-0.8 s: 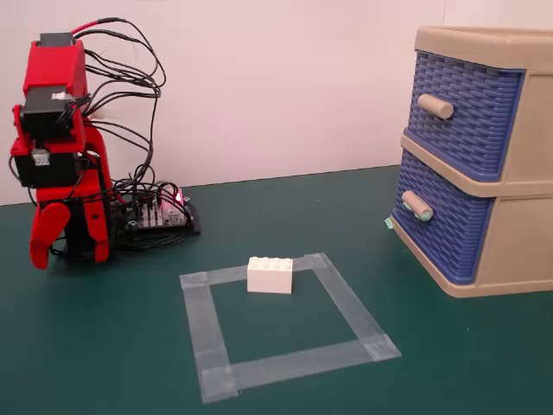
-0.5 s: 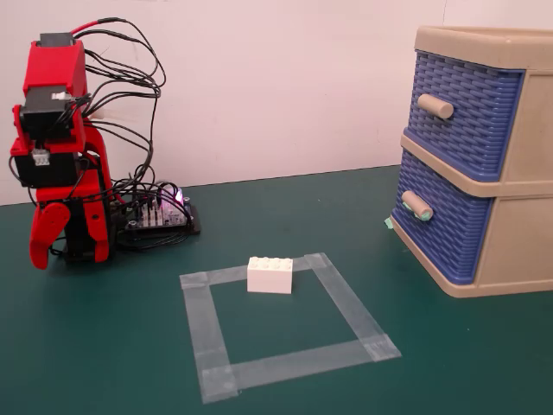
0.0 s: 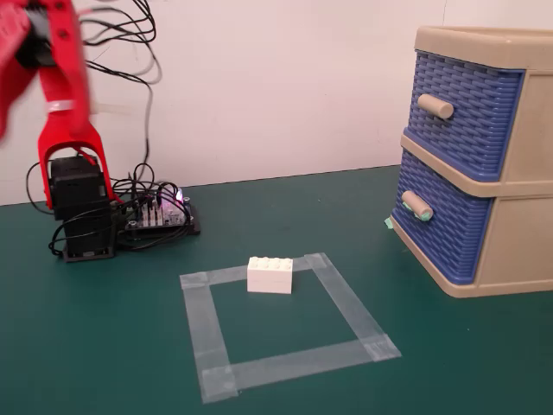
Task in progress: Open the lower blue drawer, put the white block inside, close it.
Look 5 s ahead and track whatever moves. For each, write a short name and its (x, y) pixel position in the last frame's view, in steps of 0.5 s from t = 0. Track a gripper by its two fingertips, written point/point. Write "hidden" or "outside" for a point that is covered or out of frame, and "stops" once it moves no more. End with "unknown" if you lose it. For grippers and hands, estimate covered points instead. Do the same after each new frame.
blue drawer with green-marked handle: (487, 210) (487, 210) (487, 210) (487, 210) (487, 210) (434, 215) (403, 218) stops
red robot gripper: (0, 138)/(80, 131) (208, 185)/(246, 149) (360, 247)/(369, 197) (406, 223)/(409, 175) (418, 220)/(426, 193) (341, 211)/(356, 179) (256, 206)/(283, 180) (245, 245)/(271, 226) (261, 288)/(280, 265) (283, 270)/(304, 245) (323, 221)/(346, 195)

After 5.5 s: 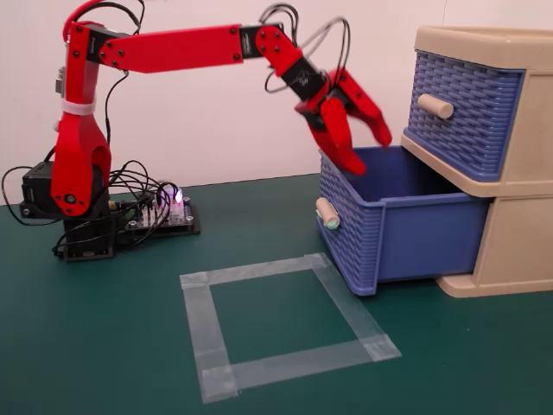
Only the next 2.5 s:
blue drawer with green-marked handle: (403, 218) (405, 218) (455, 213) (487, 210) stops
red robot gripper: (363, 172)/(388, 144) (310, 165)/(351, 136) (347, 205)/(390, 179) (165, 144)/(234, 120) (50, 256)/(111, 251) (41, 262)/(100, 259)

